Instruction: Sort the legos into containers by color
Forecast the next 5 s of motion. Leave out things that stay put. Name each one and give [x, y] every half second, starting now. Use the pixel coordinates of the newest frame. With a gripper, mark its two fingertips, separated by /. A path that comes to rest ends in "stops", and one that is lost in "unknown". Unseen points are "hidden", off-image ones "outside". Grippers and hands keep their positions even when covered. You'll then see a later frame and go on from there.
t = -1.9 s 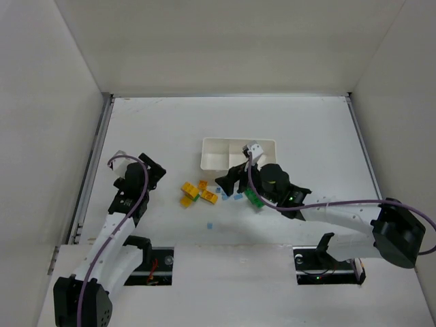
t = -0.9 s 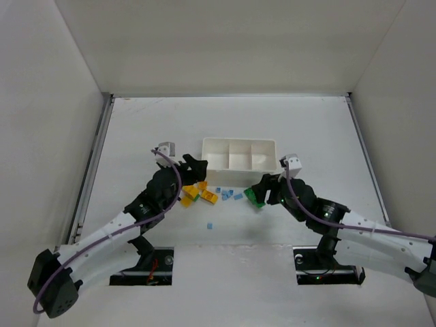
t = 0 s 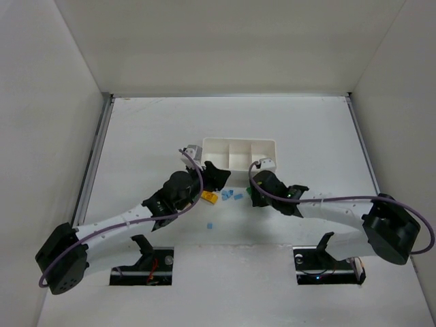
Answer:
flat green lego plate: [254, 198] [257, 172] [244, 169] [238, 165] [238, 167] [240, 170] [237, 172] [236, 173] stops
small green lego brick: hidden [262, 164] [247, 160] [242, 155] [242, 158] [243, 160] [240, 163] [239, 164] [236, 164] [236, 167] [237, 168]
long green lego plate: [252, 195] [250, 160] [235, 156] [230, 151] [230, 154] [230, 156] [227, 159] stops
small green lego brick: hidden [255, 165] [239, 161] [234, 157] [234, 160] [235, 162] [232, 165] [230, 165] stops
robot's left gripper: [219, 169]/[229, 171] [219, 164]/[231, 165] [230, 158]/[238, 158] [228, 154]/[235, 153] [227, 155]/[233, 153] [223, 158]/[230, 155] [229, 162]/[235, 160] [230, 160]/[233, 158] [227, 159]/[229, 157] [226, 163]/[229, 160] [228, 163]/[229, 160]
robot's right gripper: [253, 197]/[261, 195] [252, 169]/[258, 169] [240, 163]/[242, 164] [234, 158]/[235, 160] [234, 159]/[234, 162] [238, 162]/[238, 164] [233, 166]/[233, 168] [230, 166]/[231, 169] [230, 165]/[231, 170] [239, 160]/[240, 163] [239, 160]/[240, 163]

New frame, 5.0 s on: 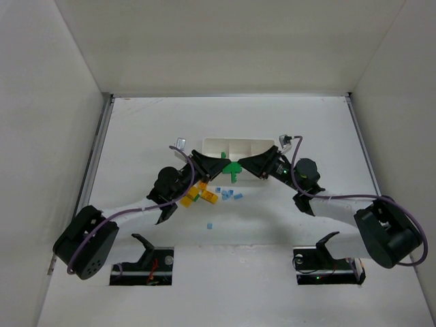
flat green lego plate: [234, 175] [234, 176] [234, 176] [234, 176] [236, 173] [236, 173] [236, 174] [251, 170] [258, 173] [254, 172] [246, 172]
small green lego brick: [237, 168] [238, 168] [238, 169] [238, 168] [240, 165] [240, 165] [240, 166] [255, 163] [262, 166] [258, 166] [250, 167]
long green lego plate: [224, 161] [225, 161] [225, 162] [224, 162] [216, 156] [220, 159] [226, 164] [240, 191] [253, 205] stops
small green lego brick: [228, 168] [229, 168] [229, 169] [228, 169] [221, 164] [224, 167] [230, 171] [242, 197] [252, 209] stops
robot's left gripper: [228, 163]/[230, 160] [229, 163]/[230, 160] [230, 165]/[231, 161] [232, 167]/[233, 164] [227, 164]/[228, 162] [221, 161]/[222, 158] [234, 170]/[236, 168] [242, 196]/[246, 194] [245, 207]/[257, 208] [238, 185]/[251, 186] [236, 174]/[247, 176]
robot's right gripper: [239, 160]/[239, 163] [237, 163]/[238, 164] [237, 163]/[237, 165] [236, 163]/[237, 165] [238, 161]/[239, 163] [240, 160]/[241, 162] [239, 161]/[239, 163] [255, 158]/[257, 160] [263, 162]/[267, 163] [259, 161]/[263, 162] [248, 162]/[251, 164]

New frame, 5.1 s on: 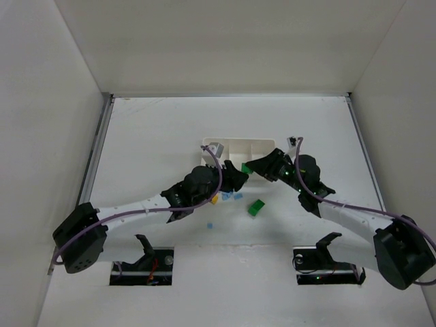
flat green lego plate: [245, 173] [232, 163] [222, 159] [215, 160] stops
small green lego brick: [248, 168] [251, 165] [245, 161] [234, 157] hidden [211, 168] [211, 168] [211, 168] [211, 168] [211, 168] hidden
long green lego plate: [256, 207] [256, 207] [256, 207] [256, 207] [256, 207] [256, 207] [256, 207] [256, 206] [248, 194] [231, 178] [234, 184]
small green lego brick: [254, 211] [254, 211] [254, 211] [254, 211] [254, 211] [254, 211] hidden hidden [247, 198] [230, 184] [233, 189]
robot's left gripper: [238, 173]/[247, 175] [239, 173]/[242, 174] [216, 158]/[220, 158] [205, 155]/[216, 153] [202, 169]/[212, 168] [236, 204]/[251, 210] [244, 207]/[258, 217] [249, 207]/[259, 214] [243, 197]/[250, 201] [227, 185]/[232, 187] [230, 191]/[236, 193]
robot's right gripper: [246, 163]/[250, 165] [246, 162]/[249, 164] [248, 161]/[251, 163] [230, 150]/[235, 152] [219, 146]/[229, 148] [265, 170]/[273, 173] [266, 170]/[276, 174] [264, 169]/[274, 173] [260, 176]/[269, 178] [246, 169]/[256, 171] [235, 174]/[242, 176]

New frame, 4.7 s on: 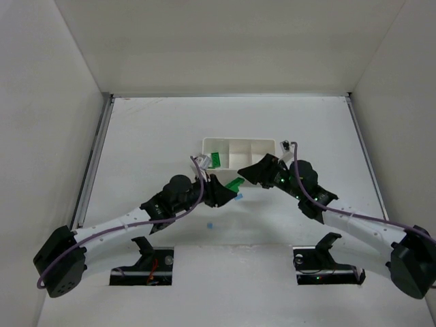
long green lego plate: [235, 184] [234, 183] [232, 182] [231, 181] [229, 177] [226, 170] [224, 160] stops
small green lego brick: [234, 189] [233, 189] [232, 188] [231, 186] [231, 183] [229, 176] [225, 166] stops
robot's left gripper: [231, 191]/[236, 193] [229, 189]/[235, 192] [228, 190]/[235, 192] [227, 188]/[234, 191] [229, 186]/[236, 189] [227, 179]/[235, 182] [215, 167]/[230, 170] [213, 161]/[229, 166] [219, 164]/[231, 169] stops
robot's right gripper: [238, 171]/[246, 173] [234, 174]/[240, 177] [232, 176]/[237, 179] [232, 177]/[235, 179] [231, 171]/[232, 171] [229, 164]/[231, 165] [227, 152]/[227, 153] [227, 153]/[226, 155] [227, 155]/[227, 157] stops

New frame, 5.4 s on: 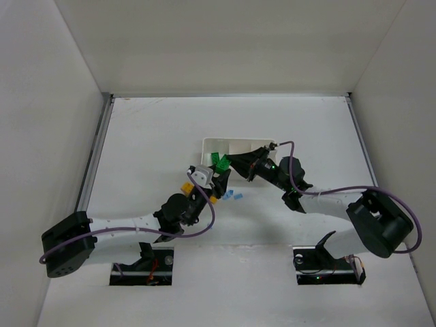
long green lego plate: [223, 163] [228, 160] [230, 155] [234, 155] [247, 151] [232, 149] [218, 150] [214, 156] stops
small green lego brick: [221, 169] [226, 168] [228, 169] [224, 168] hidden hidden [223, 153] hidden [223, 153] stops
robot's left gripper: [220, 163]/[229, 168] [225, 162]/[234, 167] [225, 165]/[233, 170] [216, 160]/[224, 163] [209, 147]/[217, 147] [205, 147]/[219, 145] [171, 162]/[186, 155] [162, 174]/[176, 165] [163, 176]/[171, 170] stops
robot's right gripper: [227, 157]/[226, 159] [232, 154]/[232, 156] [232, 147]/[233, 149] [238, 144]/[239, 145] [252, 143]/[253, 144] [247, 148]/[249, 149] [218, 136]/[223, 138] [205, 159]/[206, 159] [188, 194]/[200, 184] [183, 192]/[193, 184] [185, 200]/[193, 193]

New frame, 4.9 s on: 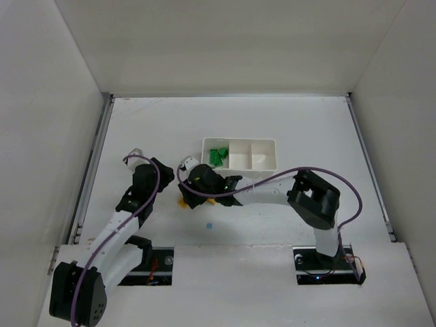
long yellow lego brick: [186, 200] [183, 200] [187, 196] [202, 180] [214, 166] [220, 164] [221, 162] [225, 164] [237, 155] [238, 159] [239, 163]
rounded yellow lego with orange print: hidden hidden hidden hidden [221, 156] [229, 154] [233, 153] [248, 149] [265, 140] [256, 140] [247, 141]
green square lego brick: hidden hidden hidden hidden [216, 162] [224, 161] [227, 159] [242, 155] [256, 146] [248, 147] [240, 147]
robot's left gripper: [161, 175]/[170, 169] [159, 176]/[168, 169] [159, 175]/[169, 168] [180, 167]/[188, 163] [201, 161]/[209, 159] [210, 159]/[218, 158] [214, 157]/[221, 157] [217, 159]/[223, 159] [230, 150]/[235, 149] [224, 145]/[236, 143] [224, 146]/[232, 140]
robot's right gripper: [185, 200]/[194, 193] [185, 197]/[191, 192] [191, 193]/[197, 188] [209, 165]/[215, 163] [218, 162]/[224, 161] [225, 163]/[231, 162] [226, 161]/[232, 160] [241, 155]/[246, 155] [256, 145]/[261, 147] [253, 147]/[256, 149] [239, 148]/[240, 151]

